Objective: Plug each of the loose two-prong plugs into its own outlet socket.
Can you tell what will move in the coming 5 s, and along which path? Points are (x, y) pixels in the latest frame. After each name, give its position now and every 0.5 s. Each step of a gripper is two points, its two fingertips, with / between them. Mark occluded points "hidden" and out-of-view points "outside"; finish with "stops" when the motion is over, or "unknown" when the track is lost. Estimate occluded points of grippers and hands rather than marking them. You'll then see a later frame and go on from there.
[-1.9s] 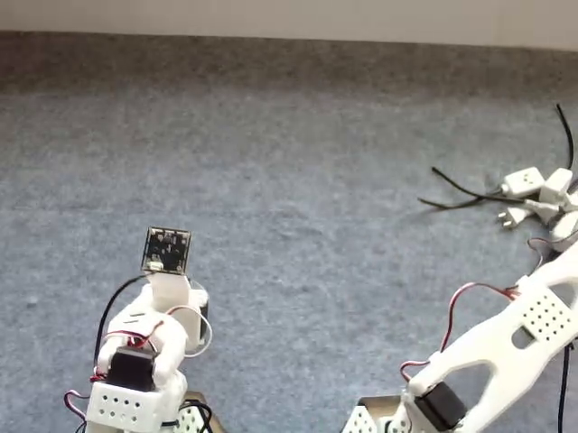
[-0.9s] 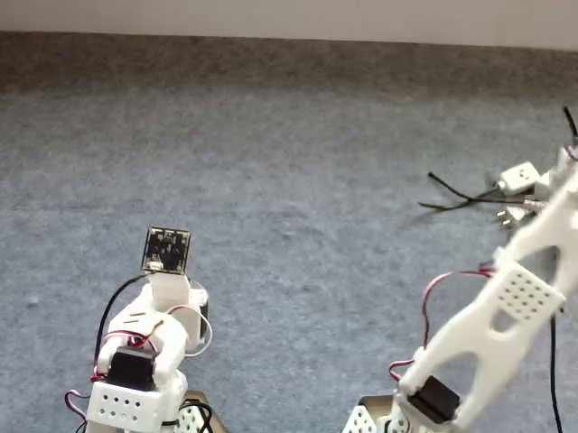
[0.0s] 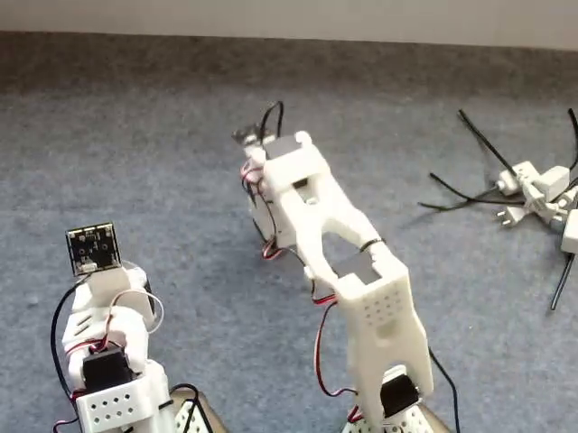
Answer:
white outlet socket with black cord: hidden (281, 219) (280, 219) (235, 239) hidden (238, 229) (238, 229) (233, 227) (230, 226) (231, 224) (232, 221)
left gripper: (124, 286)/(135, 283) (124, 286)/(135, 283) (124, 286)/(135, 283) (124, 286)/(135, 283) (124, 286)/(135, 283) (96, 285)/(106, 281) (85, 290)/(96, 285) stops
right gripper: (271, 242)/(293, 233) (271, 222)/(294, 212) (283, 223)/(303, 215) (235, 248)/(255, 236) (195, 289)/(211, 272) (261, 245)/(273, 237) (282, 226)/(293, 221) (270, 236)/(281, 230) (260, 239)/(271, 232) (267, 232)/(278, 226) (278, 227)/(289, 222)

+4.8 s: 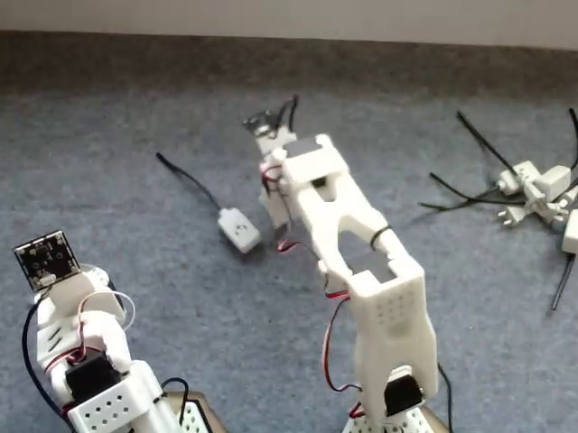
white outlet socket with black cord: (232, 221) (232, 221) (227, 225) (226, 226) (230, 221) (226, 227) (226, 227) (228, 224) (223, 226) stops
right gripper: (286, 229)/(297, 225) (265, 224)/(276, 219) (253, 234)/(264, 228) (240, 231)/(251, 224) (253, 227)/(264, 221) (257, 224)/(268, 218) (246, 229)/(257, 223) (246, 235)/(256, 230) (260, 231)/(271, 226) (236, 235)/(247, 229) (217, 238)/(228, 232)

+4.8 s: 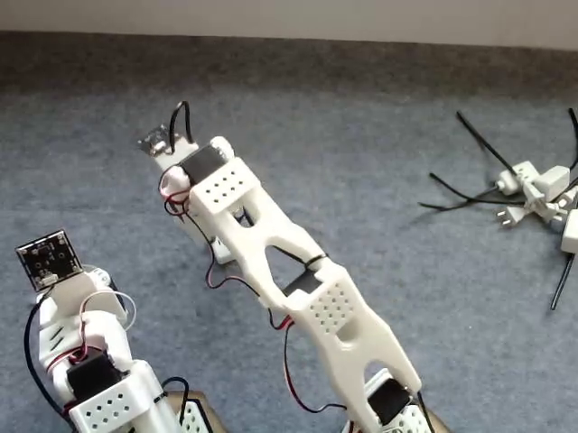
white outlet socket with black cord: (219, 229) (220, 227) (221, 224) (222, 224) (222, 224) (222, 224) (218, 227) (215, 231) (214, 235) (195, 239) (176, 245)
left gripper: (89, 290)/(100, 285) (89, 290)/(100, 285) (89, 290)/(99, 285) (105, 269)/(119, 264) (126, 243)/(143, 238) (147, 223)/(168, 218) (168, 226)/(193, 223) (189, 230)/(218, 228) (198, 234)/(230, 231) (181, 237)/(209, 235) (146, 253)/(160, 252)
right gripper: (208, 242)/(219, 235) (232, 234)/(242, 227) (255, 225)/(266, 220) (290, 208)/(303, 204) (326, 189)/(343, 185) (359, 174)/(379, 171) (374, 177)/(397, 175) (389, 179)/(415, 180) (396, 180)/(423, 181) stops

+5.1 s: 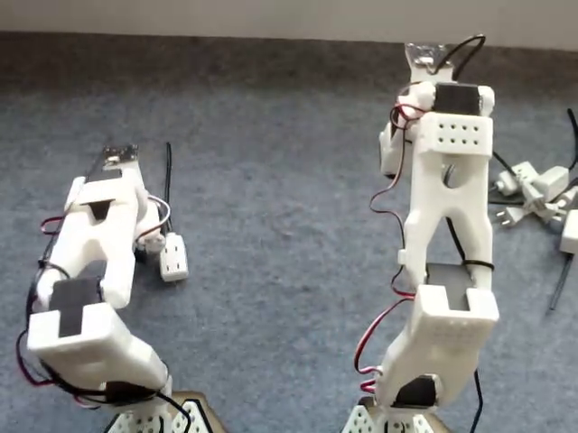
white outlet socket with black cord: (172, 246) (172, 246) (172, 246) (172, 246) (172, 246) (172, 246) (165, 254) (167, 258) (206, 246) (285, 192) (299, 196)
left gripper: (138, 257)/(149, 256) (117, 217)/(130, 217) (38, 200)/(49, 196) (0, 261)/(4, 256) (0, 262)/(7, 258) (5, 266)/(13, 262) (5, 267)/(13, 262) (4, 267)/(13, 262) (3, 267)/(11, 262) (5, 267)/(14, 262) (7, 265)/(16, 261)
right gripper: (396, 180)/(423, 181) (396, 180)/(423, 181) (305, 208)/(333, 202) (218, 231)/(247, 229) (171, 247)/(201, 247) (158, 255)/(185, 255) (152, 264)/(178, 261) (154, 267)/(180, 260) (193, 252)/(219, 246) (271, 194)/(297, 192) (283, 200)/(311, 196)

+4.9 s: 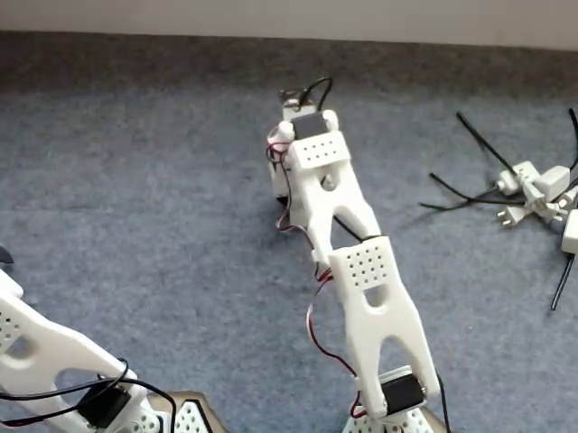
white outlet socket with black cord: (299, 197) (300, 196) (300, 196) (301, 197) (320, 194) stops
white two-prong plug with black cord: (524, 183) (524, 183) (524, 183) (524, 183) (524, 183) (524, 183) (524, 183) (522, 179) (511, 158) (501, 137) (425, 154)
left gripper: (5, 267)/(14, 262) (17, 258)/(25, 253) (17, 258)/(25, 253) (23, 262)/(31, 257) (22, 262)/(30, 257) (48, 255)/(57, 250) (100, 249)/(110, 244) (104, 251)/(114, 245) (104, 251)/(114, 245) (104, 251)/(115, 245) (82, 255)/(92, 250)
right gripper: (283, 202)/(311, 198) (284, 191)/(314, 189) (290, 184)/(319, 180) (290, 216)/(312, 207) (320, 207)/(340, 201) (484, 171)/(506, 177) (529, 204)/(551, 210) (519, 195)/(541, 186) (511, 176)/(529, 166) (503, 156)/(518, 145) (430, 173)/(443, 161)

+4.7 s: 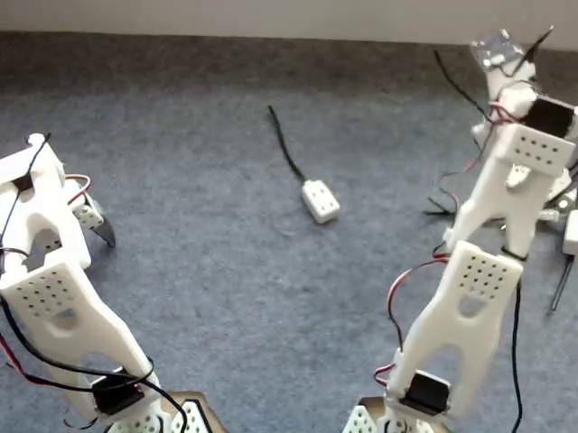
white two-prong plug with black cord: (497, 128) (377, 172) (258, 215) (163, 249) (166, 244) stops
white outlet socket with black cord: (508, 179) (508, 179) (508, 179) (508, 179) (508, 179) (508, 179) (508, 178) (504, 175) (498, 169) stops
white outlet socket with black cord: (554, 180) (554, 180) (554, 180) (554, 180) hidden (554, 180) (548, 179) (539, 177) (530, 175) stops
white two-prong plug with black cord: (533, 216) (533, 216) (533, 216) (533, 216) (533, 216) (533, 216) (532, 216) (528, 218) (517, 218) (513, 218) (509, 219)
white two-prong plug with black cord: hidden hidden hidden (520, 224) hidden (520, 224) (517, 225) (513, 226) (507, 227) stops
left gripper: (104, 251)/(115, 245) (67, 258)/(77, 252) (31, 264)/(40, 260) (4, 268)/(12, 263) (17, 260)/(25, 254) (36, 259)/(44, 254) (47, 260)/(56, 254) (55, 260)/(63, 254) (58, 258)/(67, 253) (63, 255)/(73, 250) (64, 254)/(73, 249)
right gripper: (499, 148)/(514, 137) (383, 190)/(395, 178) (267, 231)/(277, 218) (225, 253)/(235, 242) (483, 195)/(500, 199) outside outside (534, 227)/(556, 235) (526, 229)/(548, 236) (532, 240)/(552, 245) (527, 237)/(549, 238)

